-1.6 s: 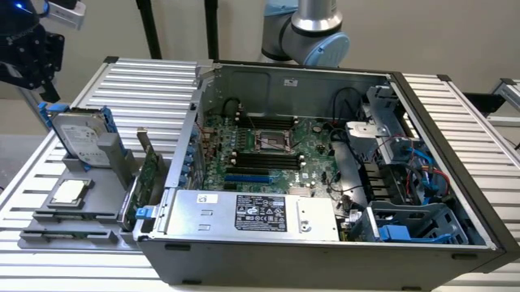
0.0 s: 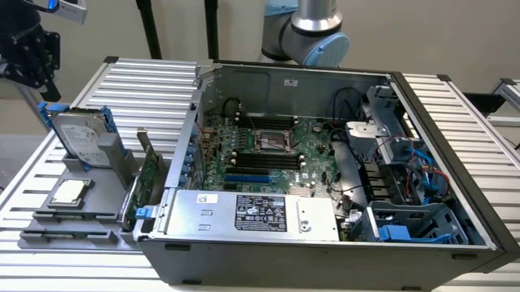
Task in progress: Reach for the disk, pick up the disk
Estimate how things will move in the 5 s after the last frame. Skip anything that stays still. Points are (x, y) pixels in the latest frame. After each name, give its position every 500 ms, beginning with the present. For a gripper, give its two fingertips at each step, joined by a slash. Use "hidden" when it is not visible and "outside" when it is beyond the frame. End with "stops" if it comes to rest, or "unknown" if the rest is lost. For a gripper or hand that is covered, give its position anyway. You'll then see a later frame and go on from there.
gripper: (54, 99)/(54, 99) (55, 99)/(54, 99) (59, 95)/(50, 104) (62, 93)/(48, 108) (66, 94)/(48, 114) (67, 97)/(50, 118) (69, 101)/(53, 121) (71, 104)/(55, 124) (72, 107)/(57, 127) (74, 111)/(59, 131) (75, 113)/(60, 133)

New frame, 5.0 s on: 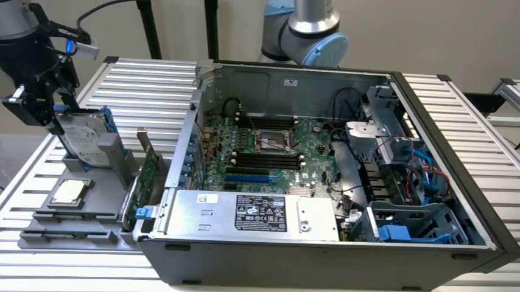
gripper: (75, 113)/(60, 133) (74, 113)/(61, 132) (73, 116)/(63, 131) (72, 118)/(64, 130) (71, 120)/(65, 128) stops

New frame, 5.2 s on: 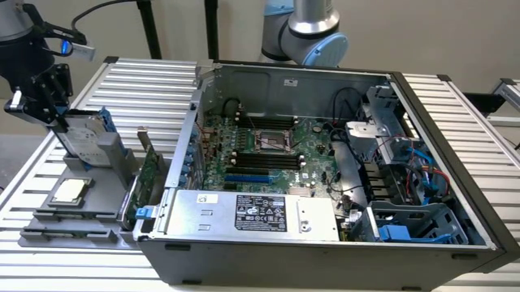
hard disk in blue caddy: (86, 139) (85, 136) (84, 133) (82, 130) (81, 127) (77, 118) (73, 108) (69, 96) (68, 88) (77, 79) (88, 72)
gripper: (69, 122)/(63, 131) (69, 122)/(63, 131) (69, 122)/(63, 130) (66, 117)/(60, 125) (61, 107)/(55, 116) (56, 97)/(49, 106) (51, 87)/(43, 95) (45, 76)/(37, 85) (43, 65)/(35, 73) (51, 55)/(43, 63) (62, 46)/(54, 55)

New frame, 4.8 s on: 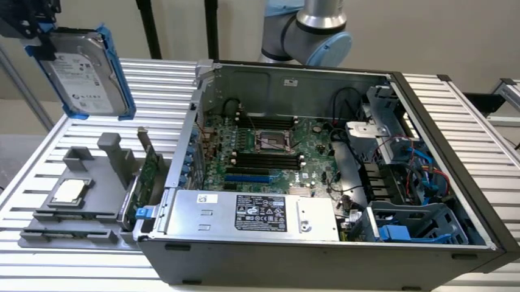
hard disk in blue caddy: (83, 74) (96, 70) (109, 65) (122, 61) (135, 57) (152, 57) (170, 59) (181, 62) (194, 65) (208, 68) (221, 72)
gripper: (58, 50)/(50, 58) (69, 41)/(61, 50) (80, 33)/(73, 42) (94, 28)/(87, 37) (109, 27)/(103, 36) (124, 28)/(119, 37) (145, 31)/(141, 40) (158, 34)/(154, 43) (171, 37)/(168, 47) (184, 40)/(181, 50) (198, 44)/(195, 54)

